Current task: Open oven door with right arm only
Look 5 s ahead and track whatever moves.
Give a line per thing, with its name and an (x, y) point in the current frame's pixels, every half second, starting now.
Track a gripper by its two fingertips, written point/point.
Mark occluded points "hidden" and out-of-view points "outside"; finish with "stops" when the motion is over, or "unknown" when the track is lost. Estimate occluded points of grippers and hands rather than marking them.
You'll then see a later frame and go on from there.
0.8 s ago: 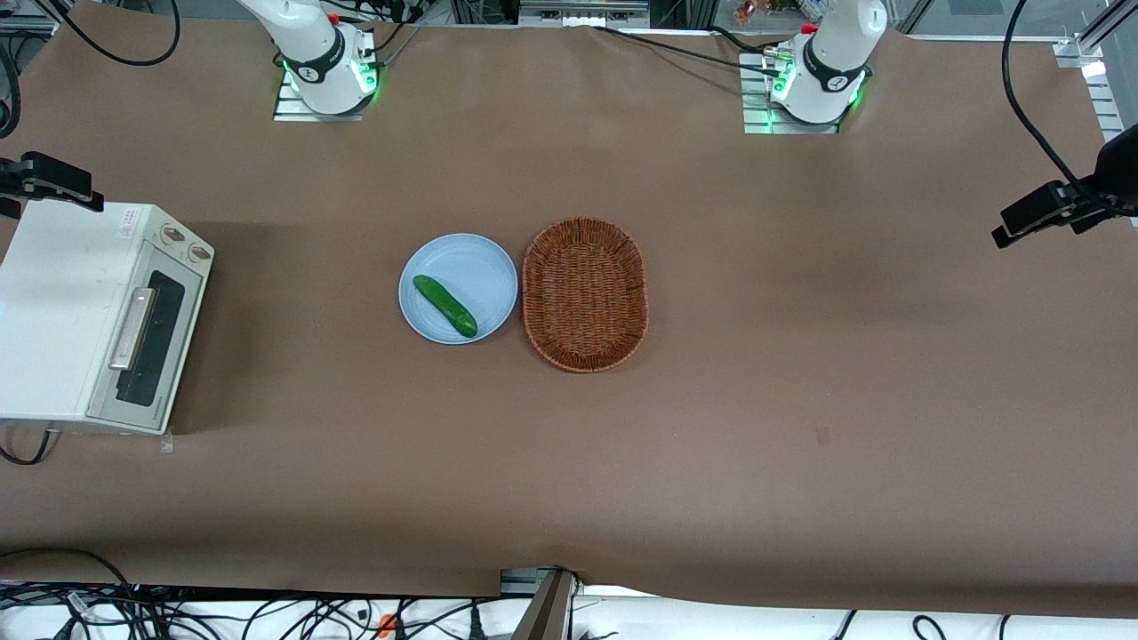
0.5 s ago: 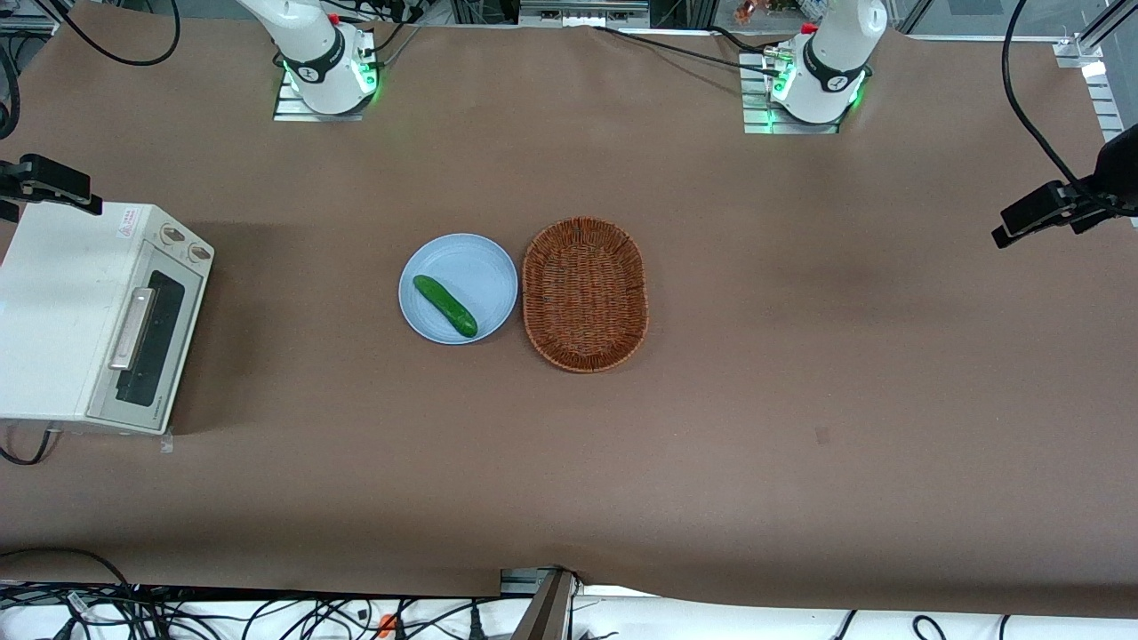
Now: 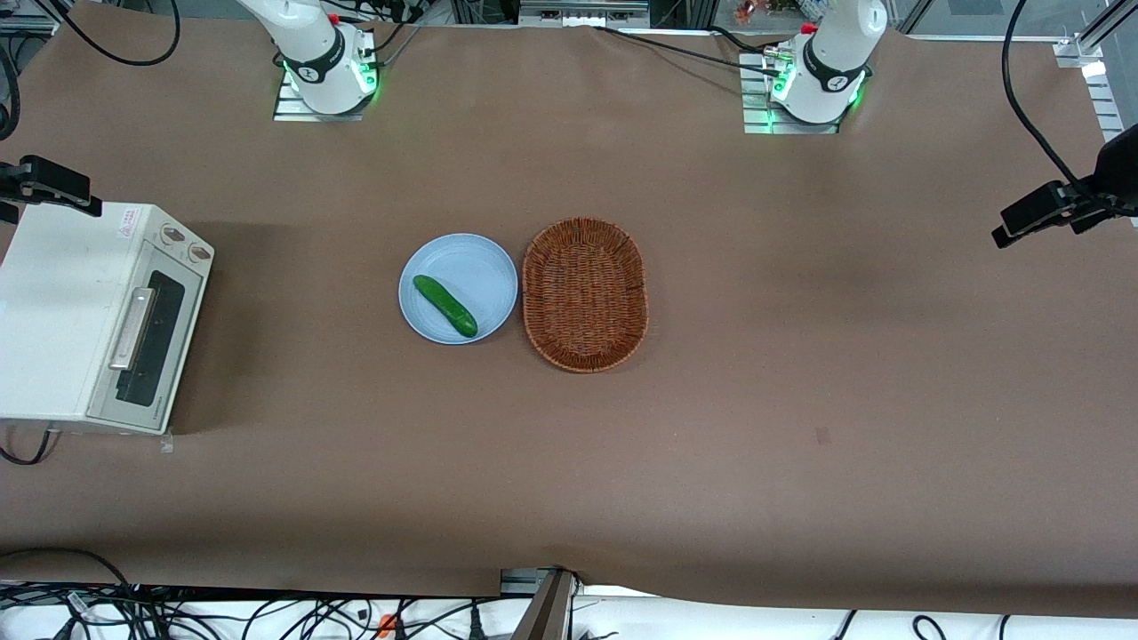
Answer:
gripper: (21, 217)/(97, 210) (24, 218)/(99, 211) (26, 218)/(101, 211) (44, 225)/(116, 218) (81, 242)/(147, 234) (131, 255)/(189, 252) (174, 274)/(184, 273) (172, 291)/(173, 291) (143, 302)/(144, 301) (129, 306)/(130, 306) (129, 311)/(130, 310)

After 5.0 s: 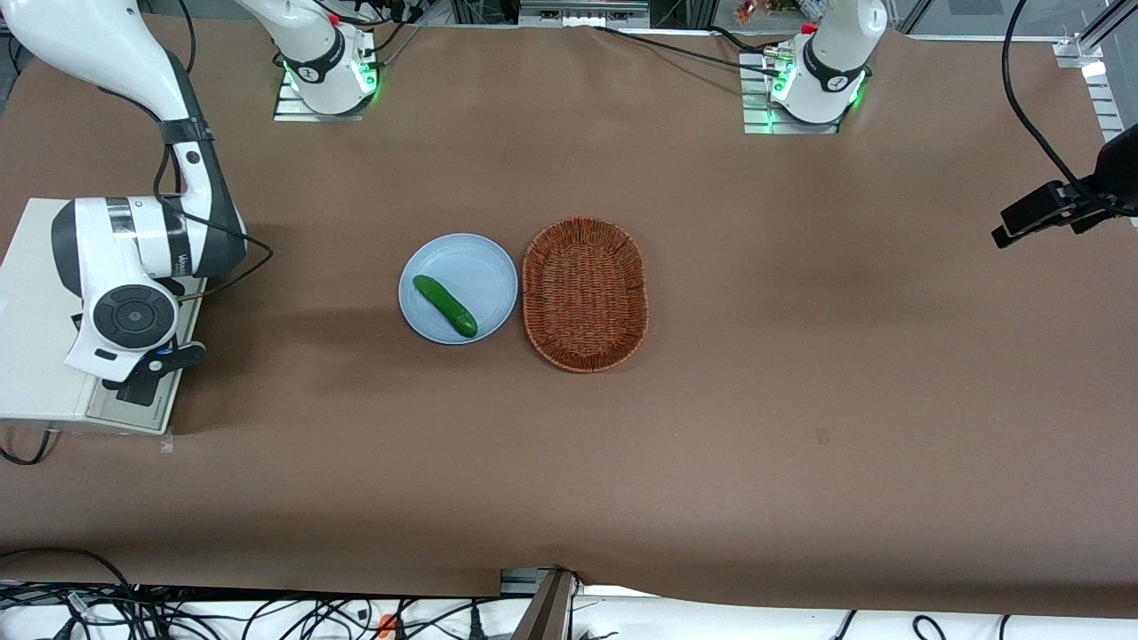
oven door with glass window: (151, 341) (151, 341) (155, 341) (170, 341) (187, 342) (209, 347) (222, 352) stops
gripper: (128, 310)/(129, 310) (126, 311)/(127, 311) (138, 313)/(139, 313) (172, 319)/(172, 319) (211, 329)/(212, 328) (258, 343)/(259, 343) (278, 351)/(278, 351) (280, 334)/(281, 334) (268, 332)/(270, 332) (218, 326)/(253, 327) (149, 278)/(208, 278)

